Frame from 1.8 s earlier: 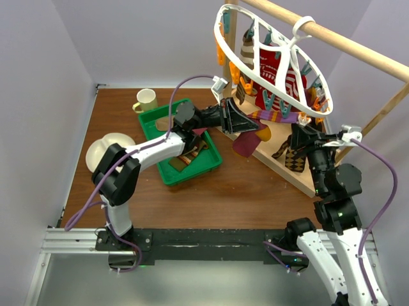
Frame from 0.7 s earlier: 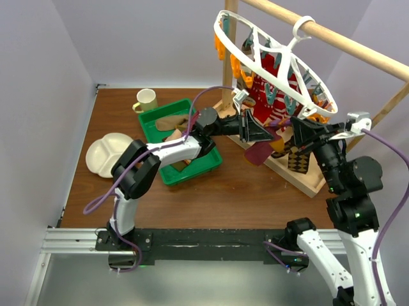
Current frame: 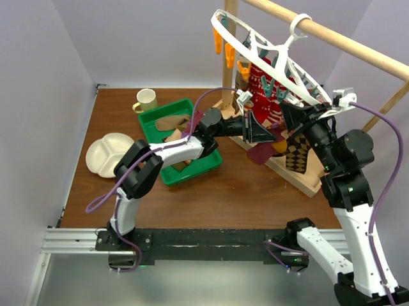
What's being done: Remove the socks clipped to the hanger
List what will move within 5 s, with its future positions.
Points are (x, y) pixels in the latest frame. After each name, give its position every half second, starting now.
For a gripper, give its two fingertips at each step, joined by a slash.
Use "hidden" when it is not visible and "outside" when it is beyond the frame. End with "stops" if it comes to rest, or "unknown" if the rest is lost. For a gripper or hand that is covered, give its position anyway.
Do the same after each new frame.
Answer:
purple striped sock: (268, 143) (270, 143) (278, 149) (280, 151) (278, 153) (275, 152) (276, 145) (276, 141) (273, 140) (271, 139) (268, 138)
brown argyle sock: (298, 149) (293, 155) (304, 157) (305, 148) (303, 143) (301, 144) (302, 139) (302, 137) (299, 139) stops
robot's left gripper: (276, 138)/(276, 138) (278, 138)/(278, 138) (287, 146)/(287, 146) (289, 150)/(289, 150) (289, 150)/(289, 150) (282, 155)/(282, 155) (279, 152)/(279, 152) (275, 149)/(275, 149) (273, 147)/(273, 147) (271, 147)/(271, 147) (269, 145)/(269, 145)
robot's right gripper: (282, 102)/(282, 102) (287, 102)/(287, 102) (297, 109)/(297, 108) (281, 100)/(281, 100) (278, 103)/(279, 103) (284, 114)/(288, 114) (286, 131)/(300, 129) (296, 147)/(310, 149) (299, 133)/(313, 136) (301, 119)/(315, 121) (298, 112)/(311, 114)

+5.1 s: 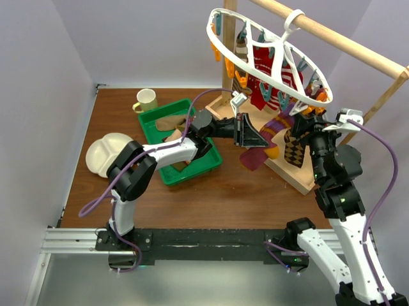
purple striped sock: (268, 138) (267, 139) (267, 140) (266, 140) (263, 143) (259, 142) stops
robot's left gripper: (269, 144)/(269, 144) (268, 144)/(268, 144) (268, 144)/(268, 144) (268, 144)/(268, 144) (262, 147)/(262, 147) (259, 145)/(259, 145) stops
robot's right gripper: (297, 111)/(311, 113) (299, 106)/(313, 108) (307, 105)/(309, 106) (302, 106)/(312, 107) (292, 107)/(305, 107) (288, 107)/(304, 106) (288, 105)/(303, 104) (287, 106)/(306, 105) (287, 107)/(307, 106) (286, 104)/(305, 104) (289, 104)/(306, 104)

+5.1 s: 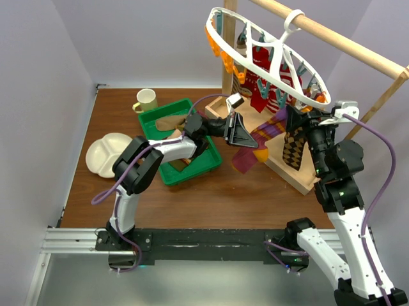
purple striped sock: (259, 141) (261, 138) (262, 138) (262, 137) (263, 135) (262, 134) (257, 137) (248, 138) (225, 133) (197, 133) (181, 138)
robot's left gripper: (258, 145)/(258, 145) (259, 143)/(259, 143) (260, 141)/(260, 141) (260, 141)/(260, 141) (261, 139)/(261, 139) (262, 138)/(262, 138) (258, 132)/(258, 132) (256, 133)/(256, 133) (235, 116)/(235, 116) (201, 115)/(201, 115) (175, 119)/(192, 116)
robot's right gripper: (289, 104)/(306, 104) (295, 103)/(304, 103) (299, 102)/(304, 102) (299, 102)/(304, 102) (297, 103)/(302, 103) (298, 103)/(303, 104) (297, 104)/(302, 104) (295, 105)/(301, 106) (282, 108)/(306, 109) (287, 116)/(312, 120) (288, 123)/(313, 129)

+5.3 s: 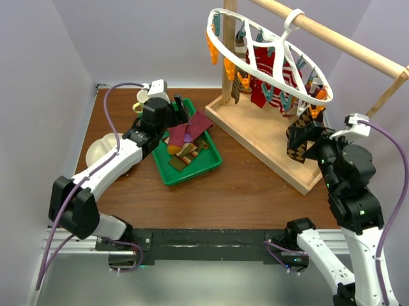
brown argyle sock: (299, 136) (298, 138) (298, 138) (298, 138) (298, 138) (298, 139) (298, 138) (298, 138) (299, 137) (298, 138) (298, 150)
robot's left gripper: (169, 113)/(187, 110) (218, 128)/(235, 133) (257, 135)/(273, 143) (279, 131)/(295, 142) (256, 132)/(272, 143) (236, 108)/(253, 117) (241, 90)/(257, 98) (241, 81)/(258, 88) (246, 77)/(256, 81) (243, 76)/(251, 78) (227, 66)/(233, 67)
robot's right gripper: (292, 126)/(317, 132) (309, 125)/(334, 134) (318, 110)/(342, 121) (311, 101)/(336, 112) (287, 88)/(313, 89) (288, 88)/(314, 89) (293, 90)/(319, 91) (297, 93)/(322, 94) (298, 97)/(323, 98) (301, 102)/(326, 103) (304, 104)/(330, 106)

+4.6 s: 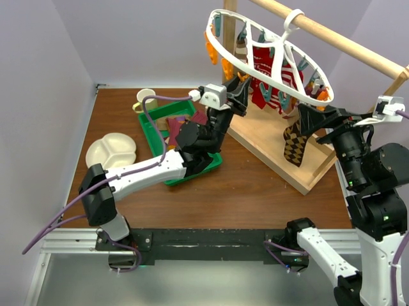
white clip hanger: (270, 59) (274, 59) (279, 56) (284, 55) (286, 54) stops
brown argyle sock: (297, 139) (297, 154) (278, 149) (270, 152) (263, 150) (263, 149) (263, 149) (264, 150) (263, 150) (266, 148) (267, 147)
robot's left gripper: (241, 74)/(248, 75) (222, 65)/(226, 66) (222, 56)/(223, 56) (224, 49)/(224, 49) (225, 44)/(226, 44) (226, 45)/(228, 45) stops
robot's right gripper: (302, 103)/(327, 104) (305, 104)/(330, 107) (307, 107)/(333, 111) (303, 116)/(329, 122) (291, 124)/(314, 129) (283, 127)/(303, 132) (280, 134)/(300, 136) (268, 139)/(285, 139) (260, 141)/(275, 143) (254, 136)/(270, 139) (271, 138)/(271, 138)

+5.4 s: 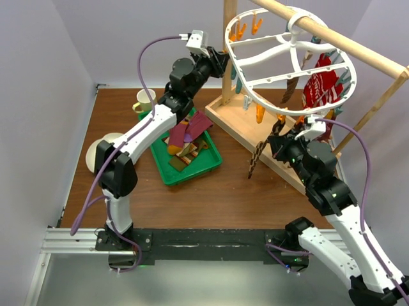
white clip hanger: (289, 61) (276, 57) stops
brown argyle sock: (264, 147) (261, 157) (263, 160) (259, 158) (257, 159) (258, 162) (259, 162) (260, 162) (260, 163) (256, 156) (250, 149)
robot's left gripper: (227, 53)/(230, 54) (230, 61)/(237, 63) (227, 83)/(235, 86) (232, 117)/(239, 122) (245, 138)/(250, 146) (254, 138)/(260, 147) (266, 131)/(272, 139) (274, 133)/(278, 137) (276, 135)/(276, 135) (268, 128)/(268, 128) (261, 124)/(261, 125)
robot's right gripper: (271, 136)/(271, 136) (268, 143)/(268, 143) (270, 146)/(270, 146) (265, 143)/(265, 143) (264, 144)/(264, 144) (264, 151)/(264, 151) (265, 151)/(265, 151) (265, 152)/(265, 152) (265, 153)/(269, 152) (260, 157)/(273, 154) (250, 142)/(267, 137)

